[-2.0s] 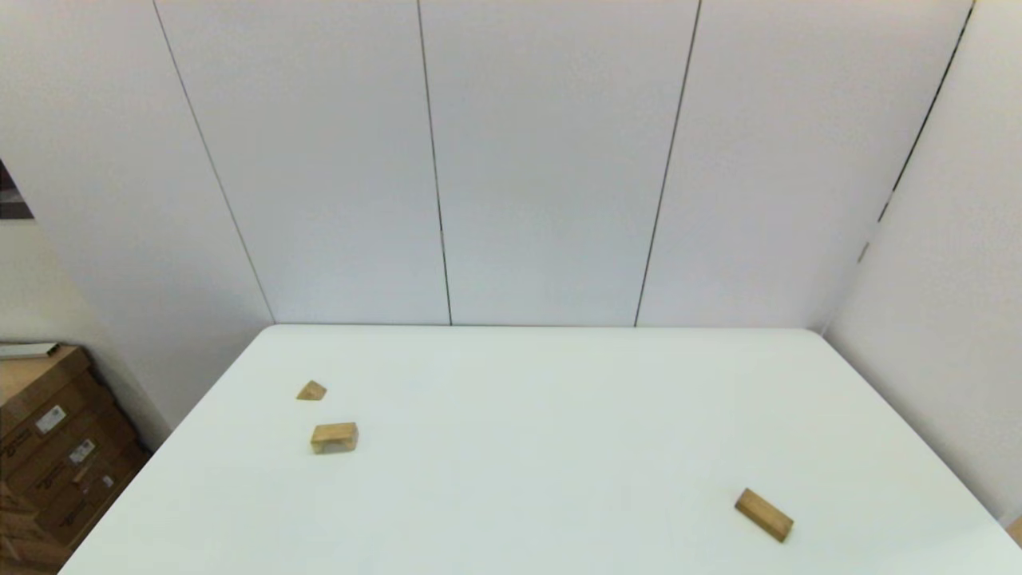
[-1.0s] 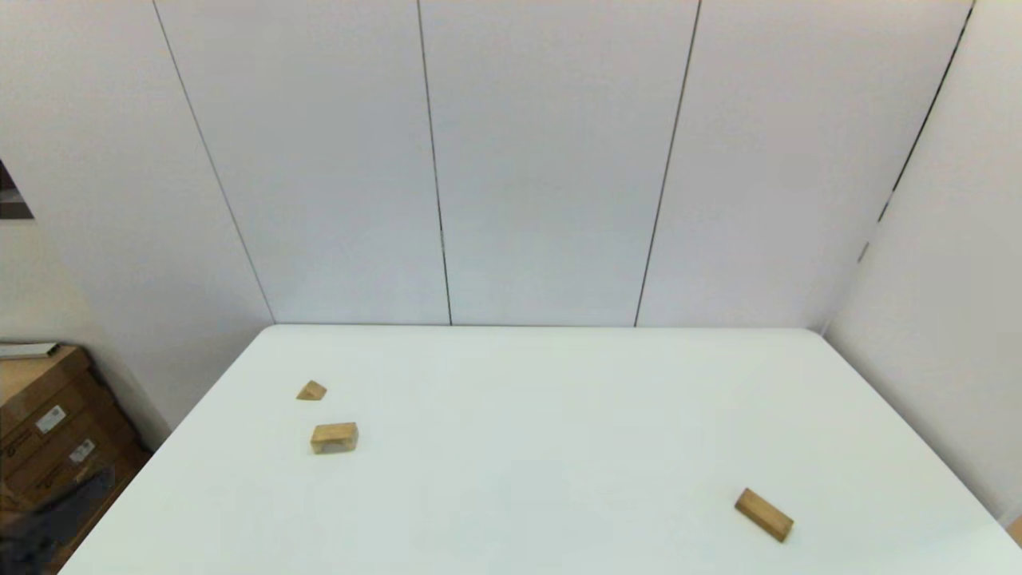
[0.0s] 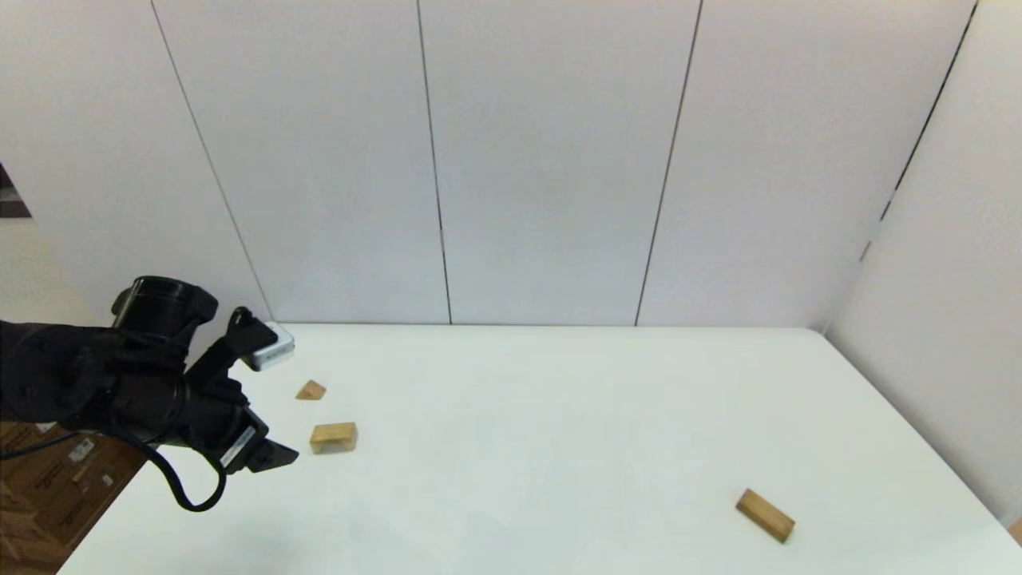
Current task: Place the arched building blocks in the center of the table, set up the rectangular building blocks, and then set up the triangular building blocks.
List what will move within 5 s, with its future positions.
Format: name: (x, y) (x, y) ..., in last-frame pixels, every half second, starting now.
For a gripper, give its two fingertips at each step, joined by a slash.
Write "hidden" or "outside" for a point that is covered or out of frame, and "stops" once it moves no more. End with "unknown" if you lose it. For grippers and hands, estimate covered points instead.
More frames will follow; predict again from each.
arched wooden block: (334, 438) (334, 438) (334, 438) (334, 438) (334, 438) (334, 438) (334, 439) (360, 430) (391, 418) (484, 448) (527, 455)
robot's left gripper: (245, 407)/(293, 452) (276, 397)/(305, 447) (288, 399)/(309, 447) (302, 410)/(320, 456) (319, 413)/(336, 459) (327, 417)/(343, 464) (329, 427)/(339, 455) (329, 435)/(333, 445) (391, 412)/(393, 424) (482, 442)/(484, 456) (526, 446)/(528, 461)

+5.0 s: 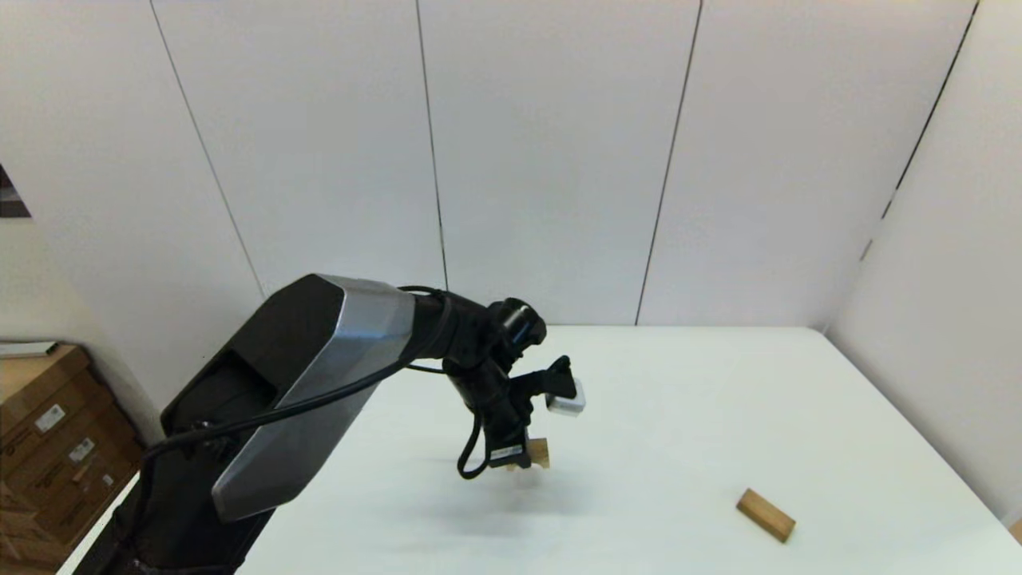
arched wooden block: (527, 455) (538, 471) stops
robot's left gripper: (526, 446)/(528, 461) (537, 462)/(539, 477) (535, 465)/(537, 481) (535, 445)/(539, 490) (524, 354)/(540, 411) (435, 219)/(484, 285) outside/(34, 243) outside outside outside outside

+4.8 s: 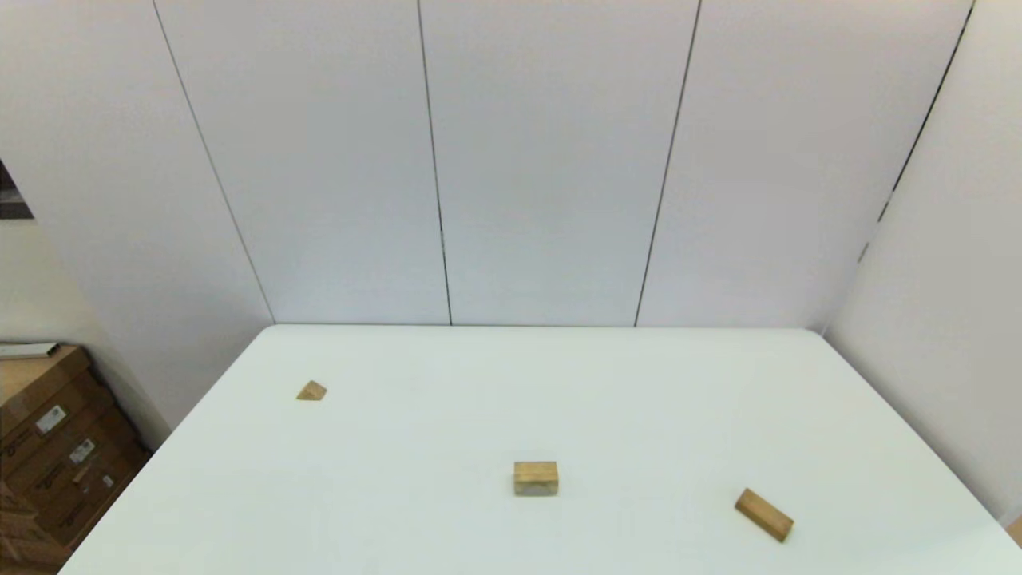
robot's right gripper: outside outside outside (838, 483)/(925, 469) (802, 532)/(859, 487) (768, 543)/(815, 493) (752, 528)/(800, 487) (753, 532)/(801, 496) (748, 535)/(795, 500) (747, 537)/(793, 502) (761, 523)/(777, 511)

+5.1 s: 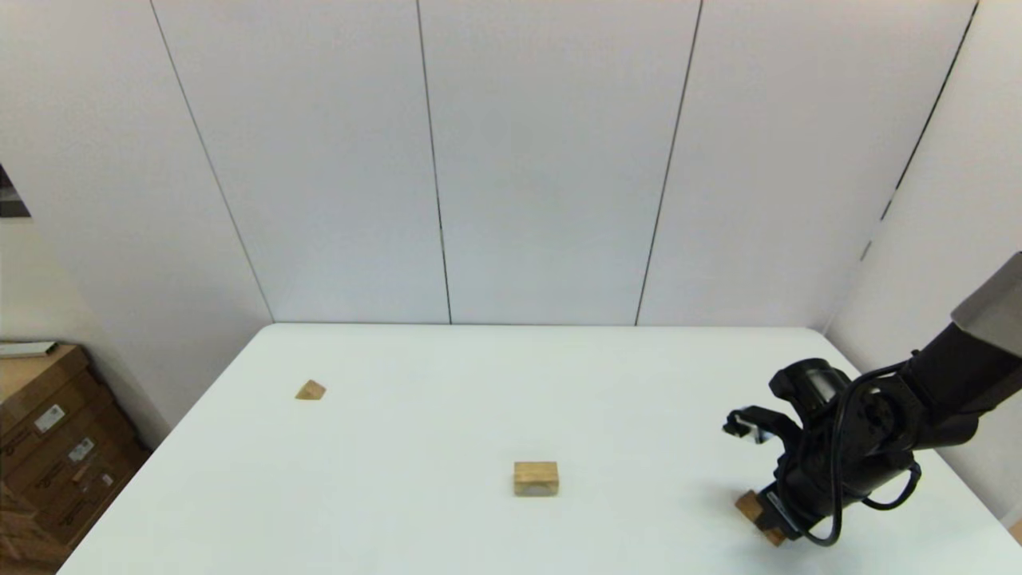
rectangular wooden block: (763, 517) (756, 508) (669, 434) (591, 434) (564, 460) (547, 471) (537, 474) stops
robot's right gripper: (763, 522)/(775, 513) (759, 516)/(769, 508) (674, 444)/(683, 432) (596, 438)/(601, 424) (568, 464)/(571, 449) (550, 478)/(552, 463) (540, 480)/(542, 465) (539, 467)/(540, 452) (542, 468)/(543, 453) (542, 470)/(543, 455) (541, 476)/(543, 449)

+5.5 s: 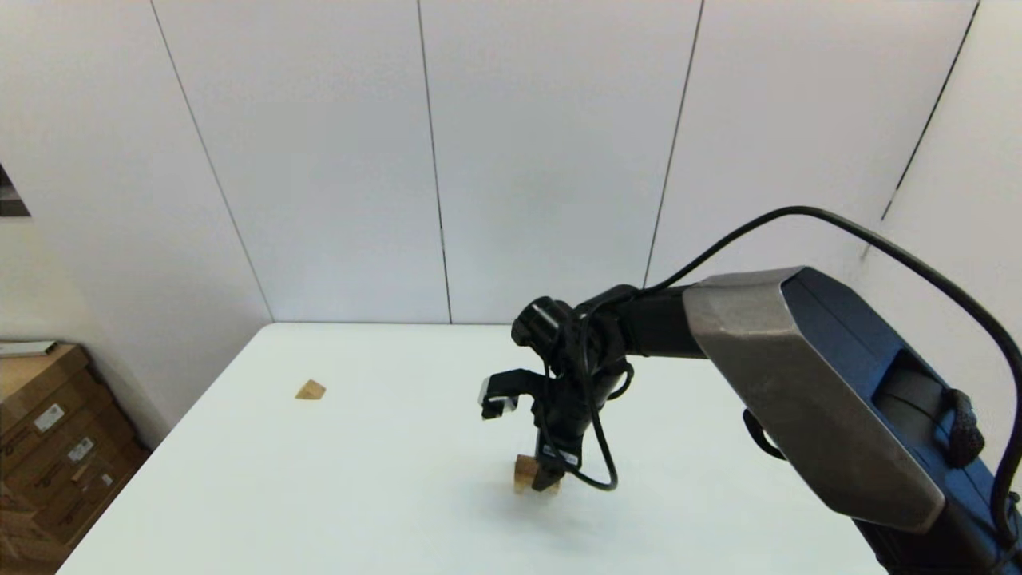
robot's right gripper: (538, 481)/(544, 432) (561, 404)/(580, 344) (765, 320)/(818, 249) outside/(982, 166) outside outside outside outside outside stops

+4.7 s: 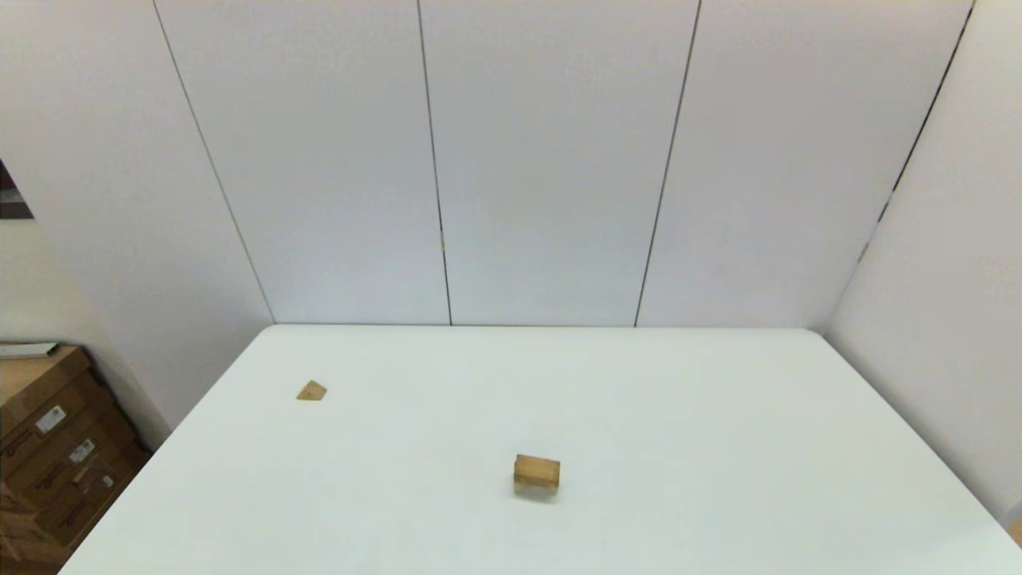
robot's left gripper: outside outside outside/(111, 445) (104, 383)/(201, 339) (197, 354)/(261, 305) (264, 367)/(310, 315) (269, 381)/(309, 331) (270, 400)/(310, 352) (276, 410)/(316, 364) stops

